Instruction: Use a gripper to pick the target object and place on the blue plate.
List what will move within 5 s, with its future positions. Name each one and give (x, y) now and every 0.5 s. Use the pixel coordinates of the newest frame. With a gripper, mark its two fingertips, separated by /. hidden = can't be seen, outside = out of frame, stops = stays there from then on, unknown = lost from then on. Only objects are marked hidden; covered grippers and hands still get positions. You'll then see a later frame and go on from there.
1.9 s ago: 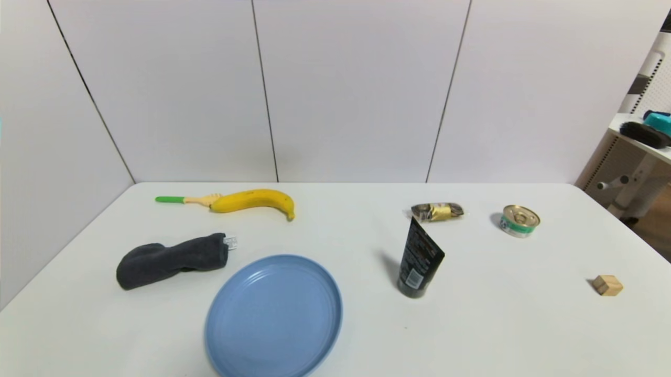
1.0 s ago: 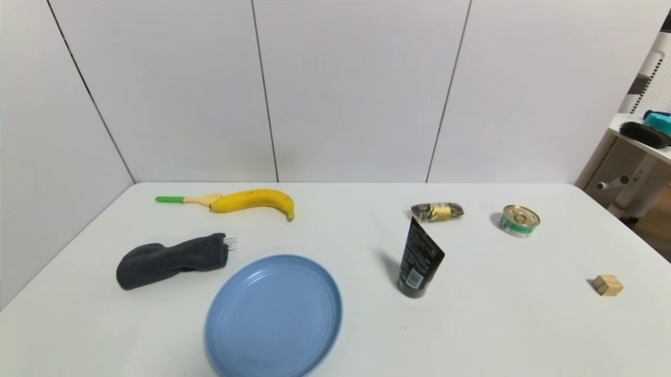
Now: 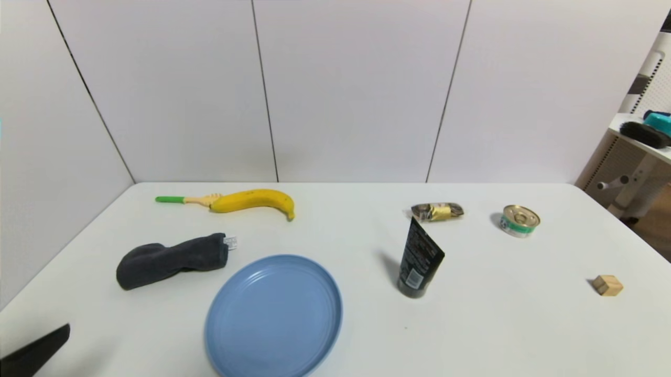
robot's left gripper: outside/(60, 317) (84, 183)/(136, 211) (188, 170)/(217, 195) (239, 171)/(258, 192) (254, 185)/(271, 204) (255, 180)/(272, 199) (257, 175)/(275, 194) (256, 181)/(274, 200) (257, 187)/(274, 205) (257, 188)/(274, 206) (262, 193)/(270, 202)

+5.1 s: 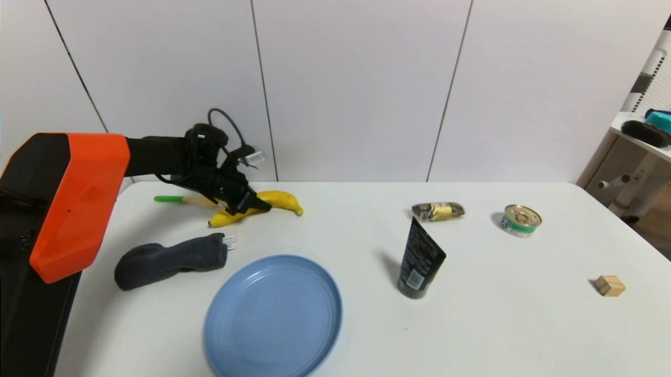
yellow banana: (257, 204) (256, 196) (247, 202) (258, 244) (269, 285) (277, 313) stops
robot's left gripper: (262, 193)/(269, 201) (263, 185)/(268, 190) (260, 189)/(264, 197) (257, 246)/(260, 261) (291, 284)/(293, 301) (297, 279)/(303, 320) (250, 247)/(258, 316) (66, 270)/(98, 357) outside outside outside

